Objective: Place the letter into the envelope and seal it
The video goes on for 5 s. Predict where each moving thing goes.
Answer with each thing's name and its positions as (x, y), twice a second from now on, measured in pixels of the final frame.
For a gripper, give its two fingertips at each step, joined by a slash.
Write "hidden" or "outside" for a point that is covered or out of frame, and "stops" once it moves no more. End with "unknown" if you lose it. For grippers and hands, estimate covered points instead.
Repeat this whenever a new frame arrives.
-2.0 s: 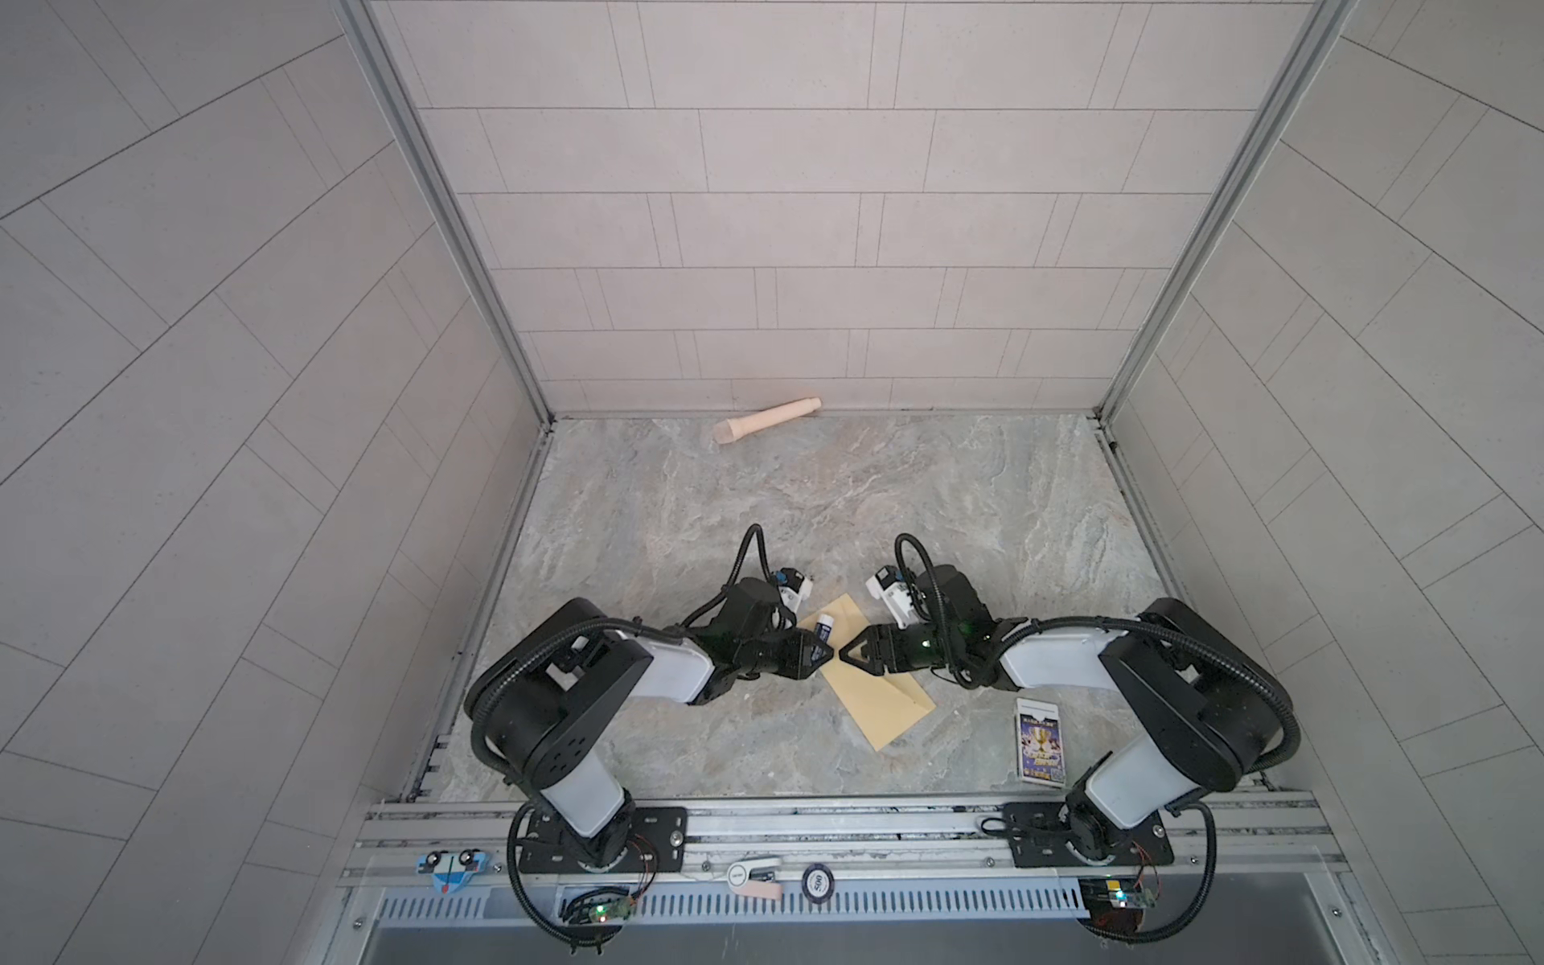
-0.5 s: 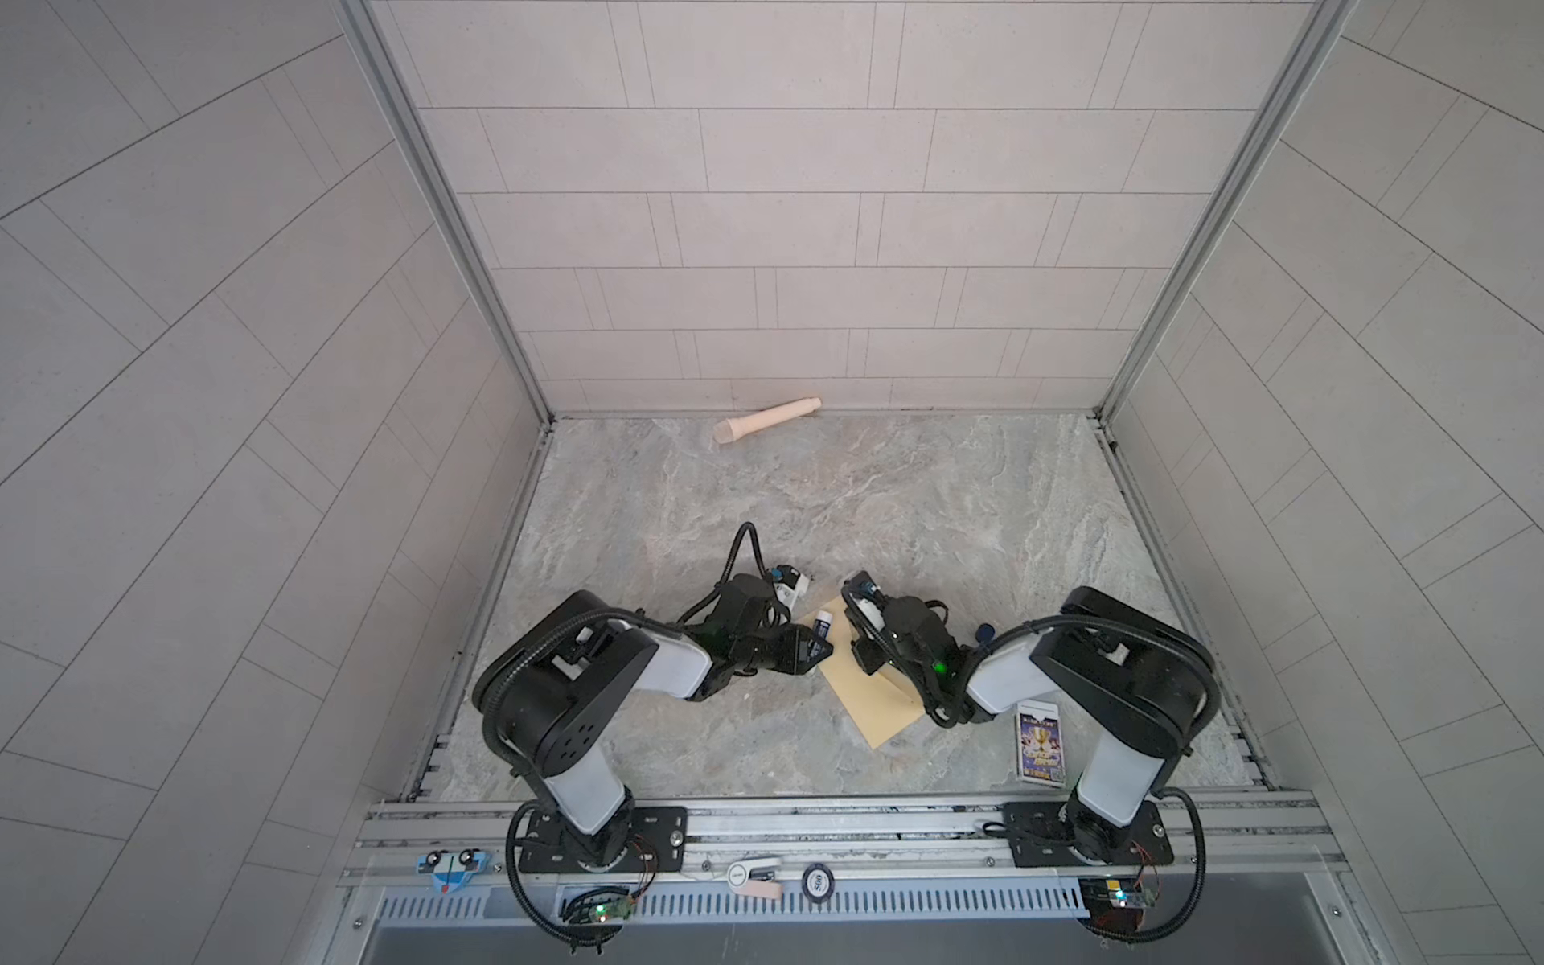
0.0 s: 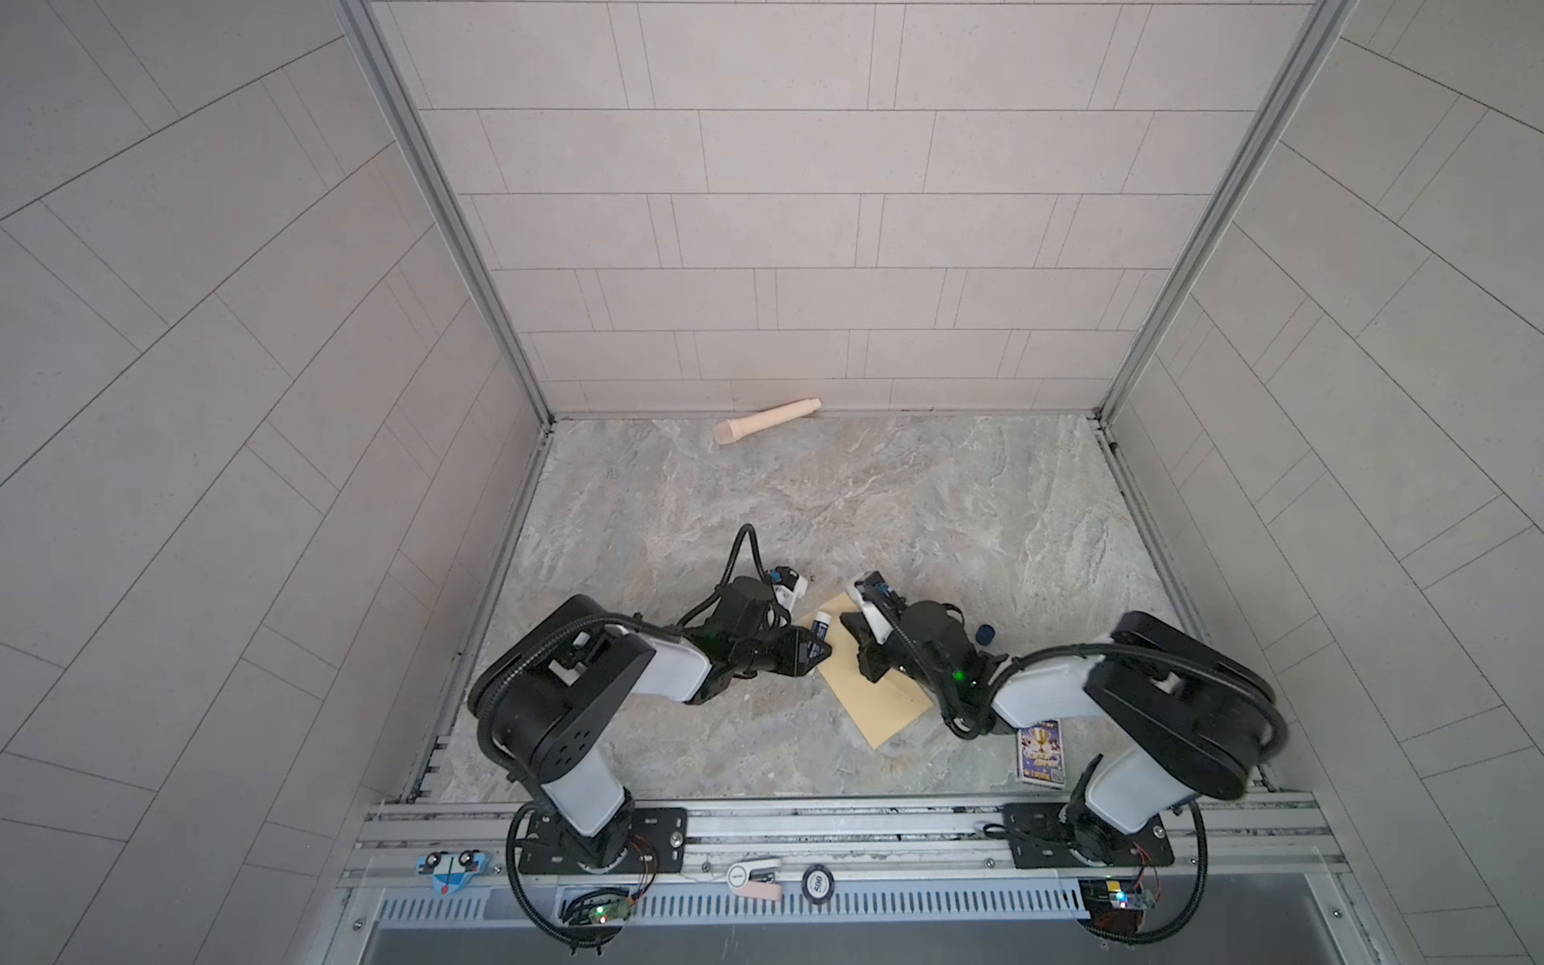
glue stick: (818, 634) (815, 632) (815, 632) (811, 630) (822, 616) (842, 649) (856, 626) (879, 586) (903, 515) (885, 503) (860, 497)
left gripper: (832, 649)/(820, 634) (830, 649)/(818, 632) (830, 647)/(818, 632) (825, 644)/(813, 630) (836, 631)/(818, 614) (854, 663)/(837, 644) (857, 648)/(837, 633) (863, 619)/(837, 612) (878, 498)/(868, 491) (873, 481)/(864, 473) (866, 485)/(857, 475)
right gripper: (861, 661)/(842, 618) (881, 721)/(866, 673) (903, 723)/(887, 673) (883, 753)/(864, 700) (899, 640)/(916, 629) (864, 627)/(871, 618) (859, 624)/(865, 610) (882, 586)/(880, 574) (888, 514)/(905, 499) (869, 504)/(888, 490) (856, 515)/(872, 502)

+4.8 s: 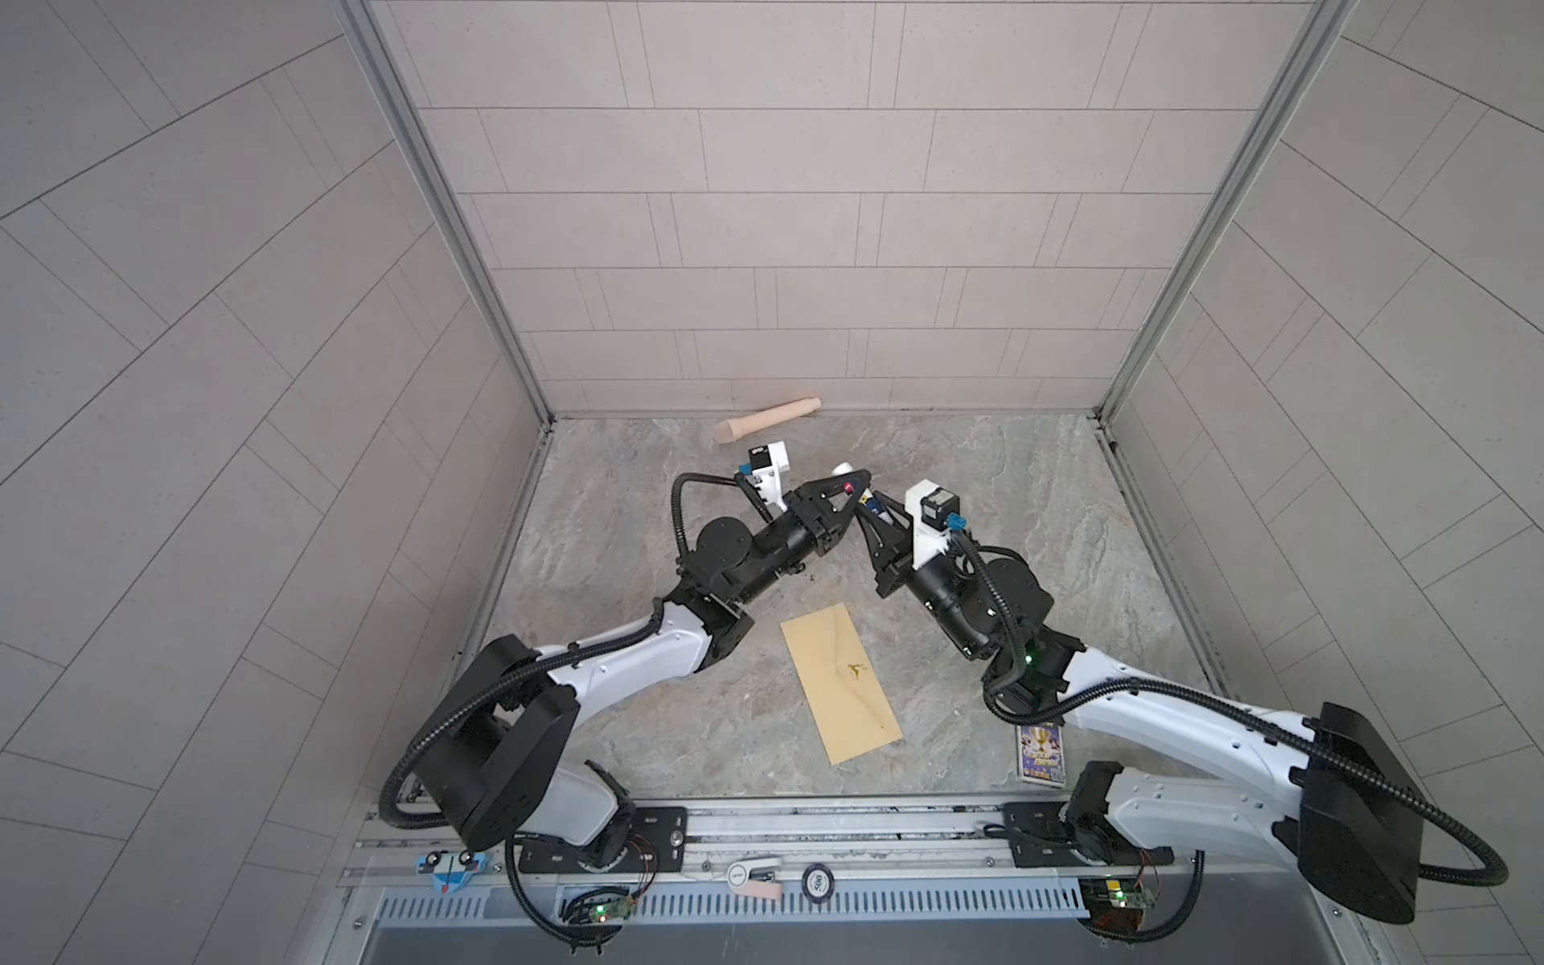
glue stick: (864, 495) (853, 503) (844, 507) (840, 498) (838, 500) (837, 514) (842, 514) (840, 520) (846, 551) (855, 610) (852, 616)
left gripper: (868, 482)/(859, 473) (862, 489)/(854, 480) (855, 493)/(848, 483) (850, 485)/(843, 475) (849, 488)/(842, 478) (852, 499)/(844, 490) (856, 502)/(849, 492) (859, 506)/(851, 497) (870, 541)/(857, 526) (886, 613)/(864, 591) (880, 623)/(860, 603)
right gripper: (856, 509)/(873, 495) (856, 528)/(868, 516) (854, 540)/(862, 530) (840, 531)/(852, 517) (828, 545)/(849, 521) (861, 555)/(871, 548) (825, 567)/(839, 548) (836, 608)/(843, 573) (877, 596)/(883, 567) (892, 564)/(901, 556) (862, 601)/(871, 590)

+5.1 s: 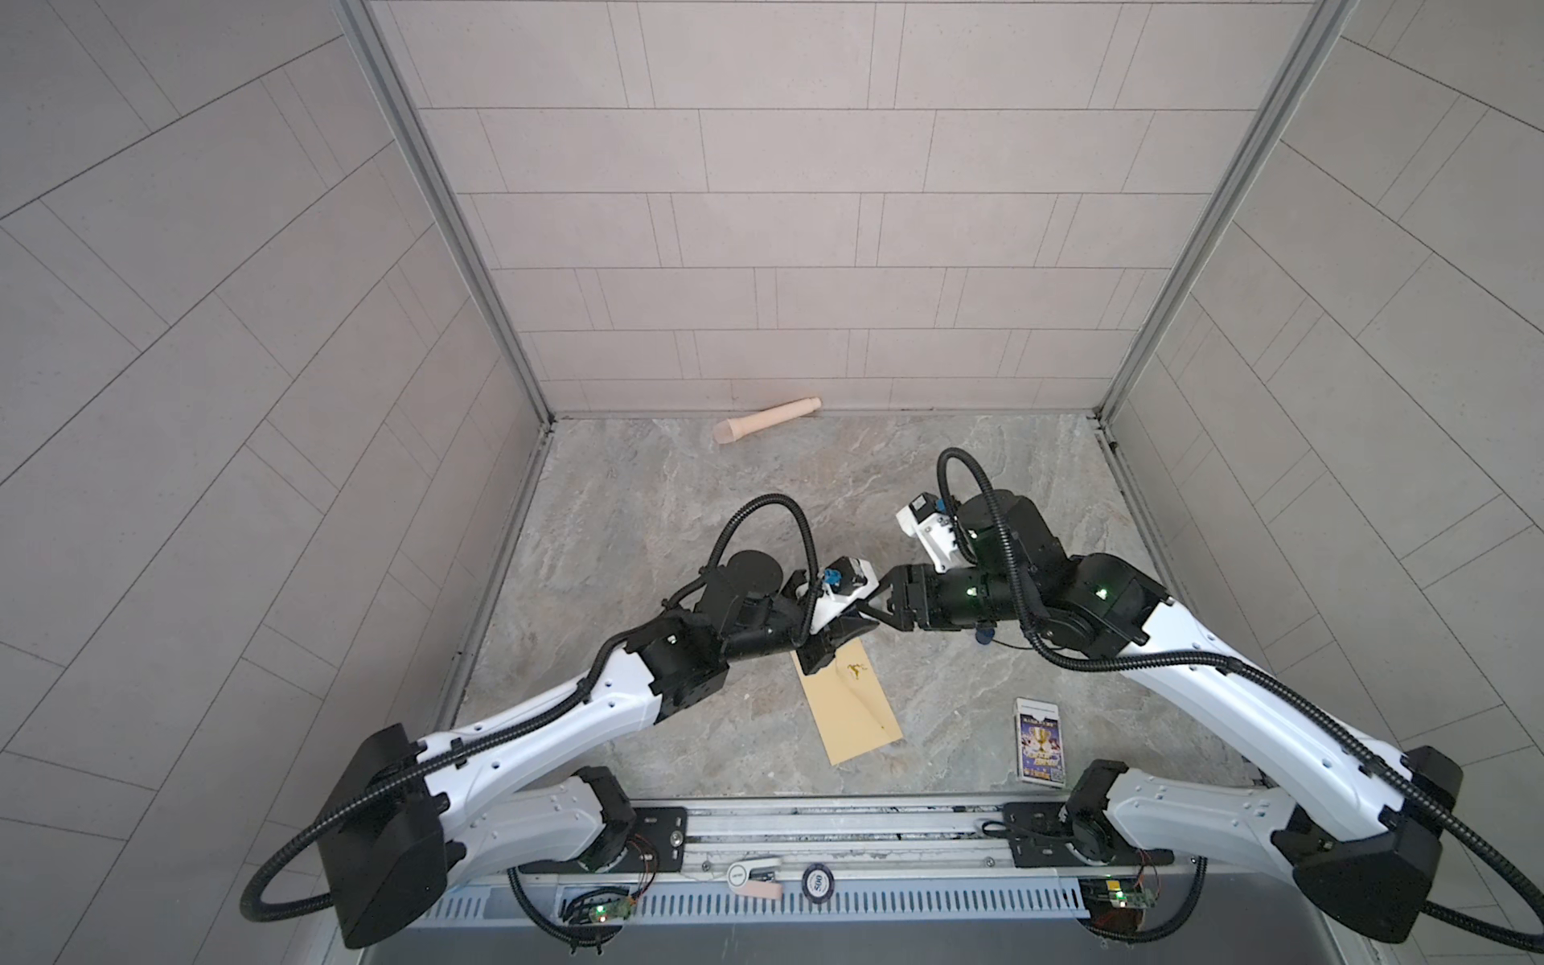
glue stick: (852, 615) (854, 615) (851, 620) (852, 622) (855, 627) (859, 627) (859, 627) (856, 627) (867, 625) (878, 622) (895, 610)
blue glue cap: (984, 632) (984, 632) (984, 632) (984, 632) (984, 632) (984, 632) (984, 632) (984, 632) (975, 609) (965, 586) (946, 591)
right gripper: (859, 608)/(868, 596) (854, 618)/(864, 601) (863, 611)/(871, 597) (869, 611)/(876, 599) (936, 629)/(946, 617) (970, 637)/(992, 634) (972, 634)/(994, 632) (975, 634)/(994, 632) (969, 614)/(978, 604) (963, 594)/(963, 577) (941, 596)/(938, 581)

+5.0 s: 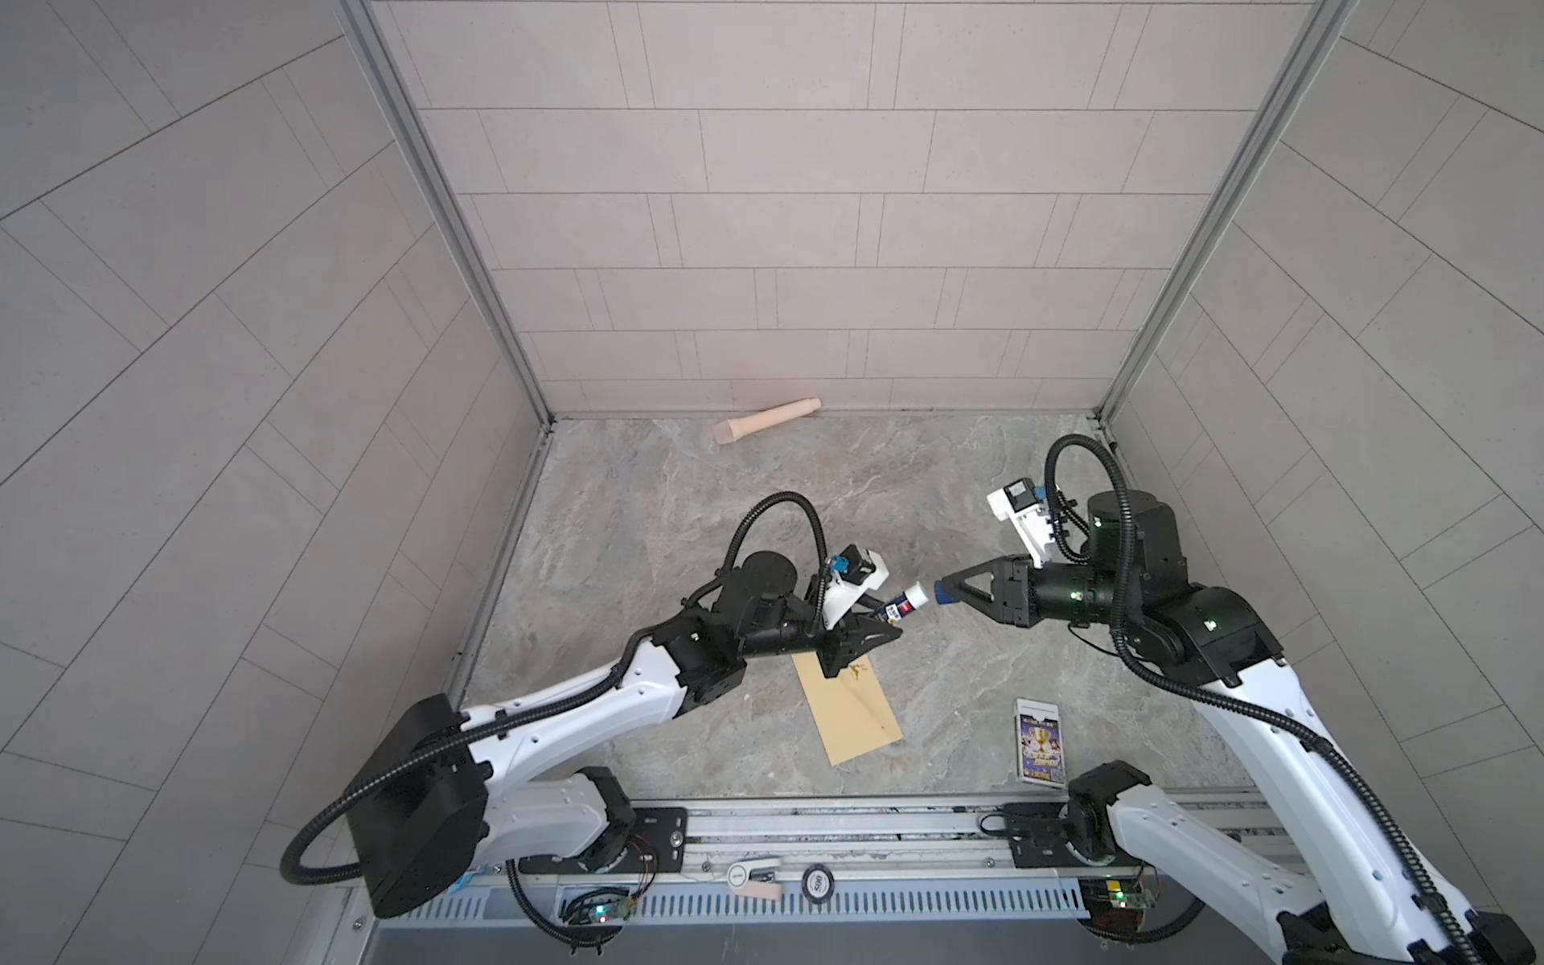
glue stick: (895, 610) (893, 613) (893, 625) (876, 645) (841, 622) hidden hidden hidden hidden hidden (729, 692)
blue glue cap: (946, 591) (934, 593) (924, 606) (900, 628) (856, 599) hidden hidden hidden hidden hidden (729, 661)
left gripper: (902, 632)/(881, 608) (905, 634)/(881, 610) (900, 647)/(878, 620) (888, 669)/(864, 642) (853, 646)/(830, 627) (761, 691)/(740, 686) (739, 702)/(718, 701) (734, 689)/(712, 689) (710, 636)/(688, 636) (687, 582)/(663, 582) (673, 550)/(649, 550)
right gripper: (941, 596)/(938, 581) (929, 596)/(926, 584) (924, 603)/(919, 589) (902, 625)/(895, 611) (898, 616)/(900, 606) (957, 622)/(958, 590) (981, 622)/(982, 583) (989, 615)/(993, 577) (988, 590)/(1000, 567) (987, 565)/(1007, 556) (987, 550)/(1011, 550)

